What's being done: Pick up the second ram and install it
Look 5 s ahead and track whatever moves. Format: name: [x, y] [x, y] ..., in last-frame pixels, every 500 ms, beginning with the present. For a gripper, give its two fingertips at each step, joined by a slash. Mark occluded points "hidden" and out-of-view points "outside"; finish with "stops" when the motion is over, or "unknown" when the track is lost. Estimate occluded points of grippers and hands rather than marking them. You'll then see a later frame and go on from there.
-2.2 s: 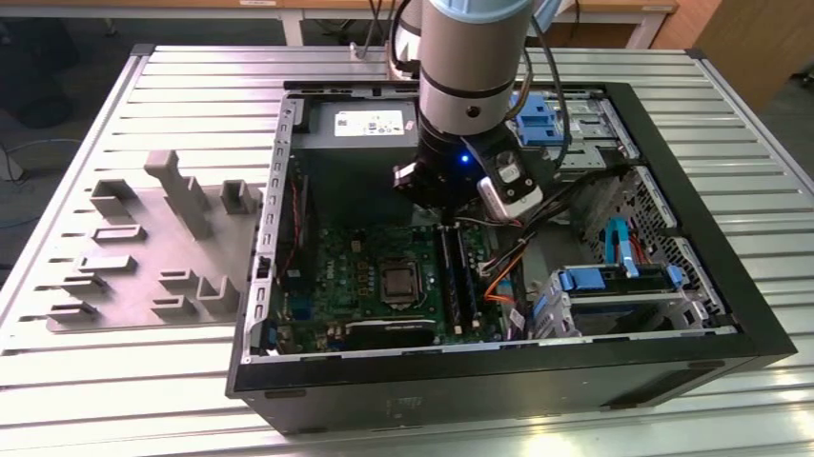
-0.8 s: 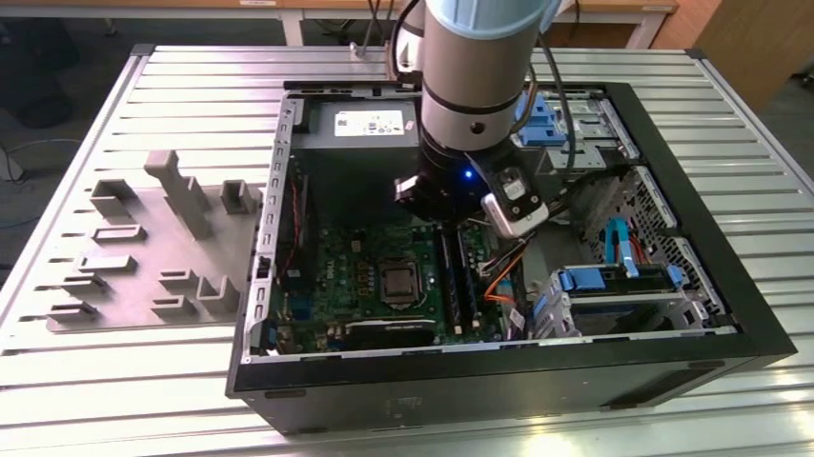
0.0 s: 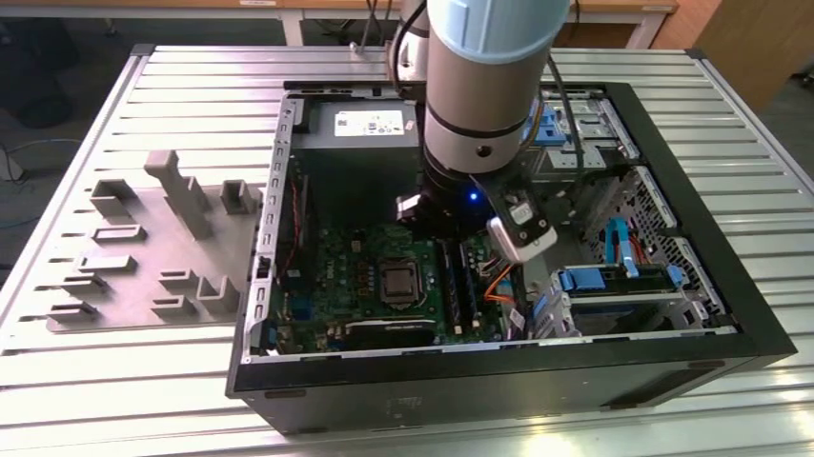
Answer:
gripper: [453, 261]/[452, 261] [454, 272]/[454, 272] [456, 282]/[456, 282] [457, 288]/[457, 288] [458, 294]/[458, 294] [459, 300]/[458, 300] [460, 308]/[460, 308] [460, 309]/[460, 309] [460, 311]/[460, 311] stops

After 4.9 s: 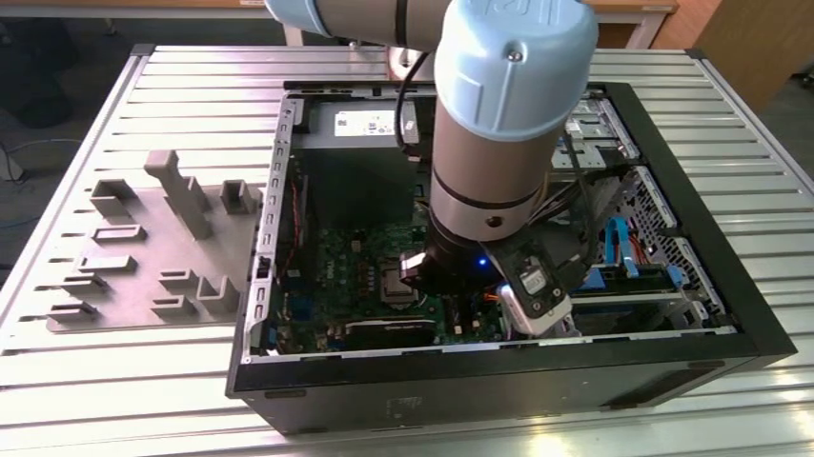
gripper: [459, 316]/[459, 316] [459, 318]/[458, 318] [458, 319]/[458, 319] [458, 319]/[458, 319] [458, 320]/[458, 320] [458, 319]/[458, 320] [460, 315]/[459, 315] [461, 312]/[460, 312] [460, 309]/[460, 309] [458, 297]/[458, 297] [456, 282]/[455, 282]

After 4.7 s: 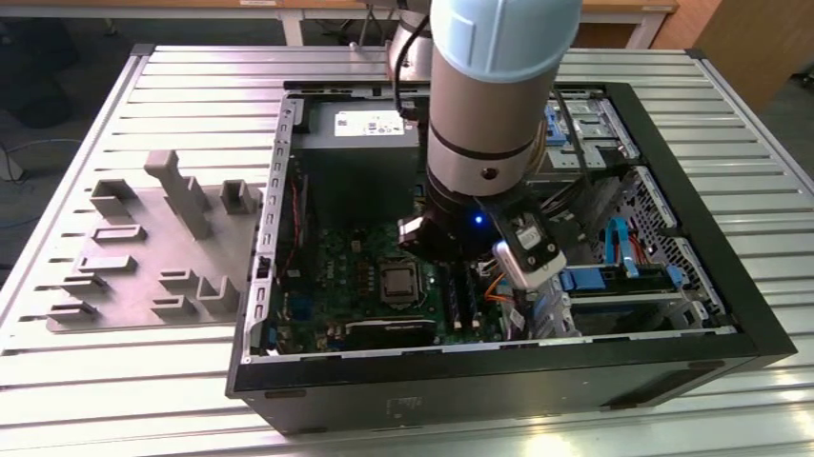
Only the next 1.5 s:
gripper: [457, 291]/[457, 291] [455, 278]/[454, 278] stops

